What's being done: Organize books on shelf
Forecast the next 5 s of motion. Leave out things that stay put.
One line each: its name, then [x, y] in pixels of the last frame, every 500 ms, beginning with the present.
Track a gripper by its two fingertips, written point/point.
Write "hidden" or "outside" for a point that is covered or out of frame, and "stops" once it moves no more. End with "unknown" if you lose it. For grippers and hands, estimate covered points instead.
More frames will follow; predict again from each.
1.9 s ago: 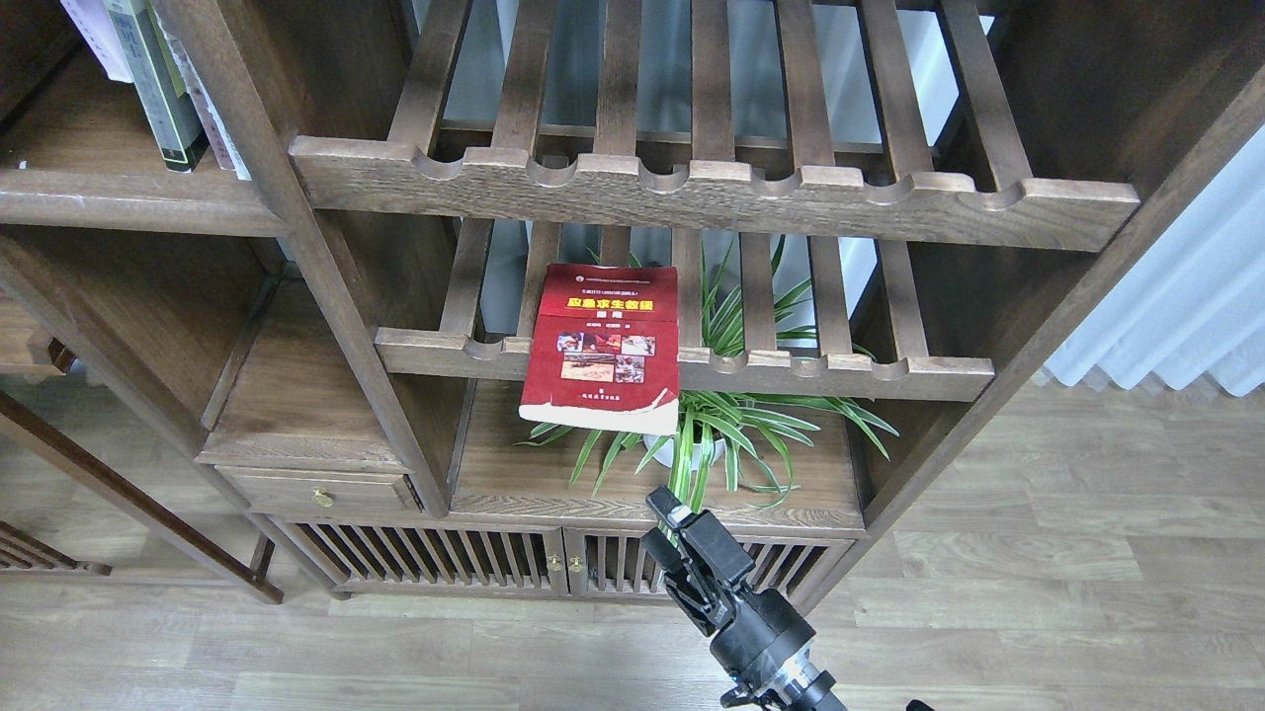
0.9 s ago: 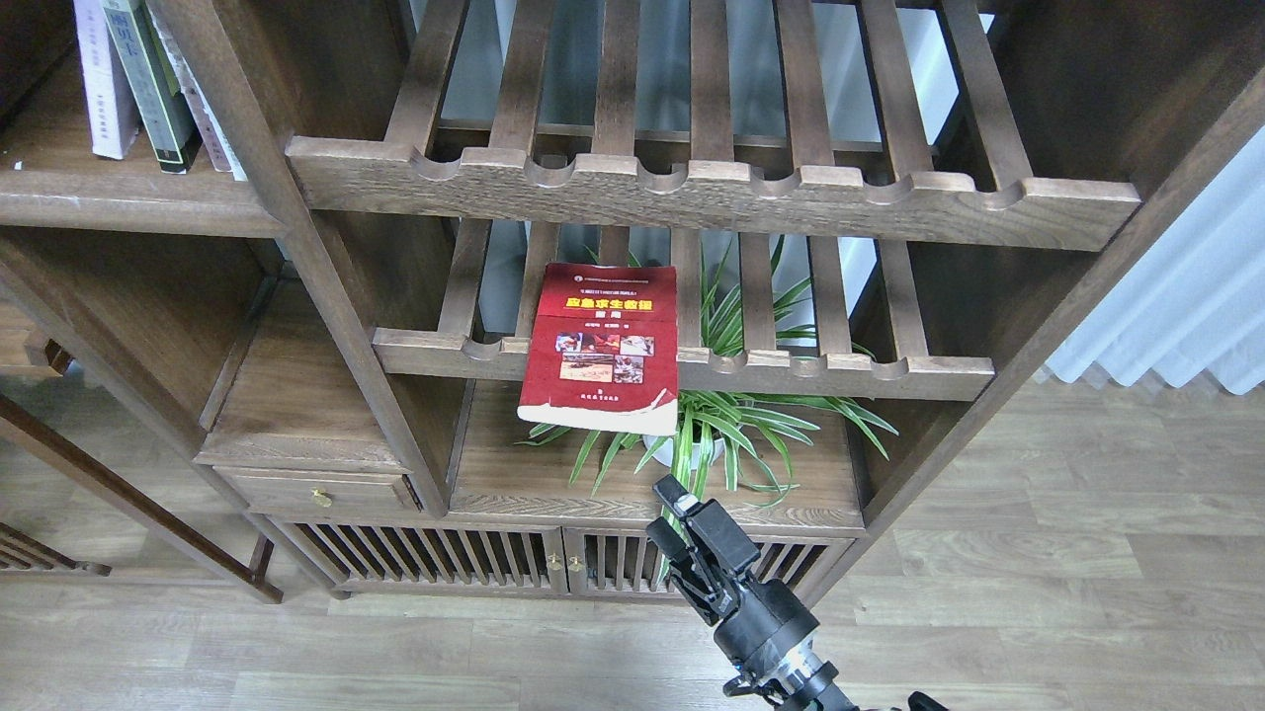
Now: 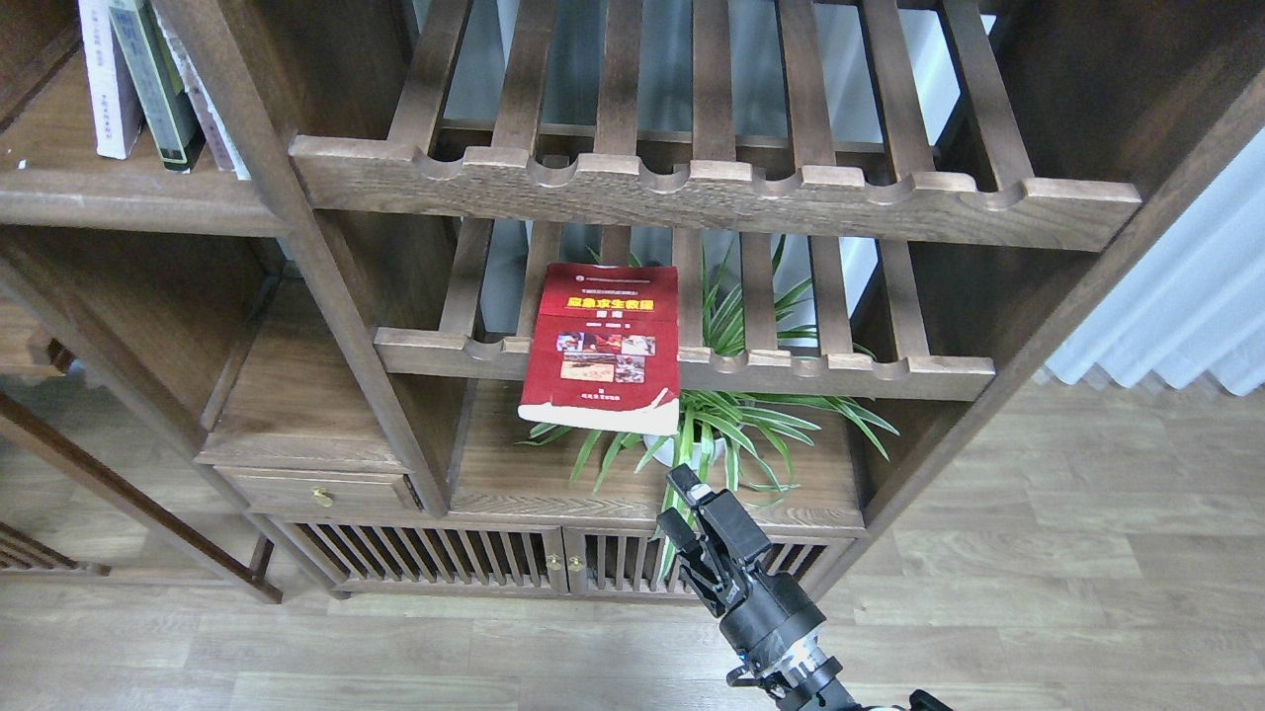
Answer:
red paperback book: [603, 348] [603, 348] [603, 348] [603, 348] [603, 348] [603, 347] [603, 343] [593, 347] [557, 398] [508, 491] [482, 544]
robot's left gripper: outside outside/[46, 269] [15, 344]/[121, 410] outside/[103, 436] outside/[96, 432] outside/[91, 431] outside/[87, 427] outside/[84, 423] [105, 391]/[203, 445] [256, 430]/[336, 482] [363, 479]/[429, 538]
robot's right gripper: [703, 476]/[636, 517] [704, 478]/[636, 518] [689, 453]/[619, 494] [661, 415]/[588, 467] [665, 417]/[595, 468] [665, 388]/[596, 437] [635, 372]/[624, 380] [641, 369]/[637, 371] [597, 435]/[594, 437] [558, 534]/[555, 537] [533, 568]/[530, 572]

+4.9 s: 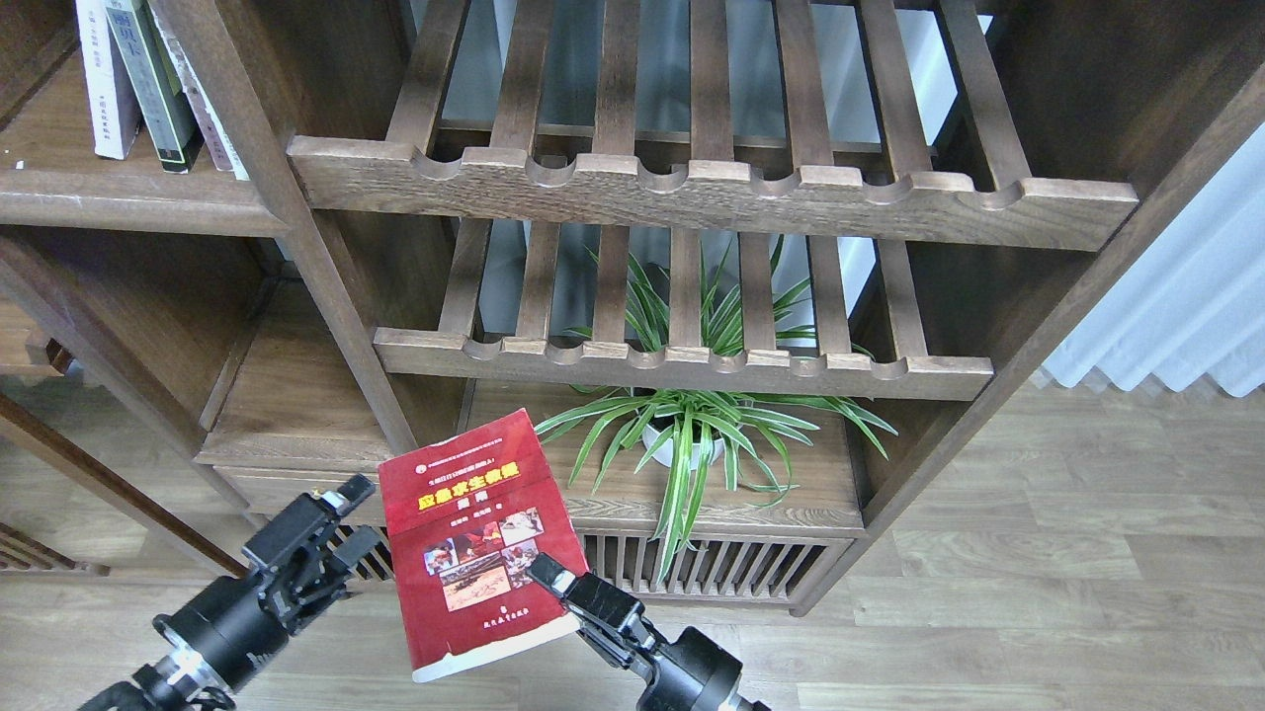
red paperback book: [482, 543] [482, 549] [482, 554] [479, 567] [472, 573] [431, 552] [283, 493] [92, 353] [14, 189] [8, 85] [26, 25]
robot's left gripper: [355, 476]/[422, 535] [425, 490]/[471, 532] [473, 488]/[477, 491] [465, 519]/[469, 523] [443, 523]/[446, 527] [417, 511]/[420, 514] [230, 440]/[232, 443] outside outside outside outside
robot's right gripper: [535, 565]/[532, 569] [522, 585]/[519, 588] [518, 601]/[515, 605] [523, 587]/[519, 591] [526, 583]/[522, 588] [562, 560]/[503, 639] [567, 555]/[506, 636] [571, 558]/[511, 639] [578, 558]/[518, 637] [585, 552]/[524, 630] [587, 551]/[526, 628]

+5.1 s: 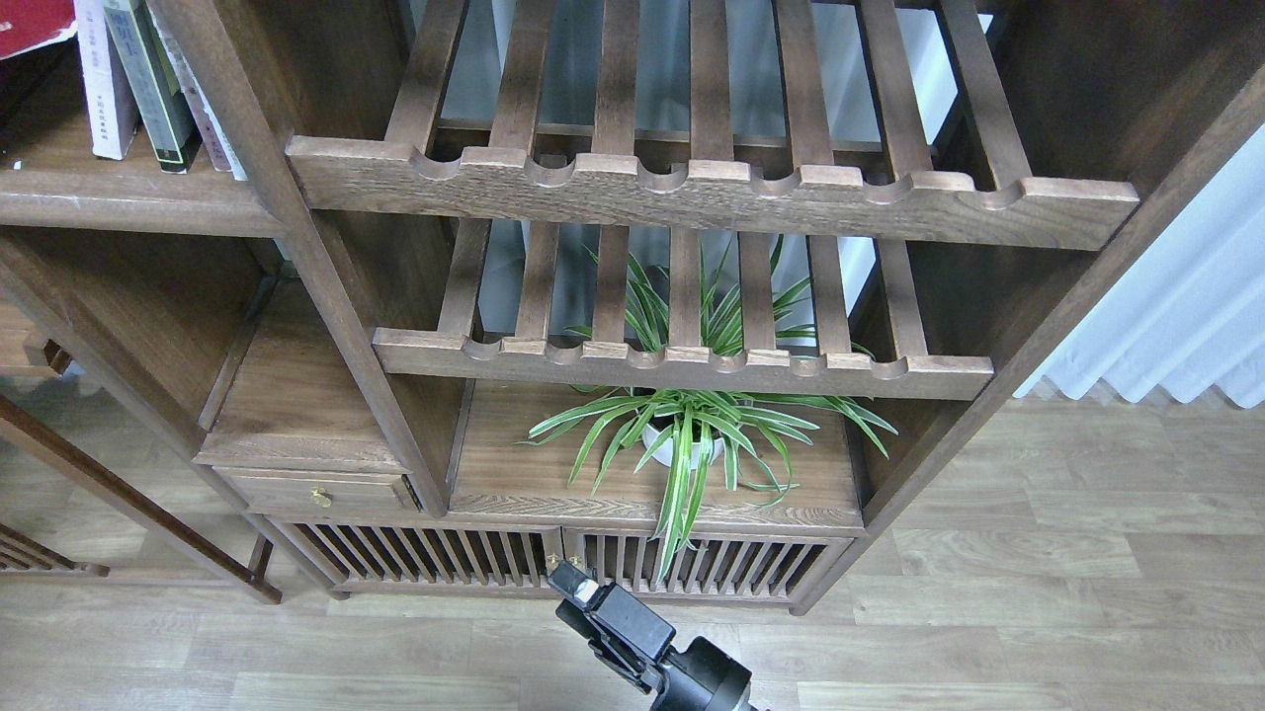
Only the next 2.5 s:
red paperback book: [32, 20] hidden hidden [44, 83] stops
robot's left gripper: outside outside outside outside outside outside/[75, 170]
robot's right gripper: [587, 551]/[526, 628] [593, 547]/[531, 623] [604, 536]/[540, 609] [605, 535]/[540, 608] [623, 504]/[556, 571] [637, 474]/[568, 536]

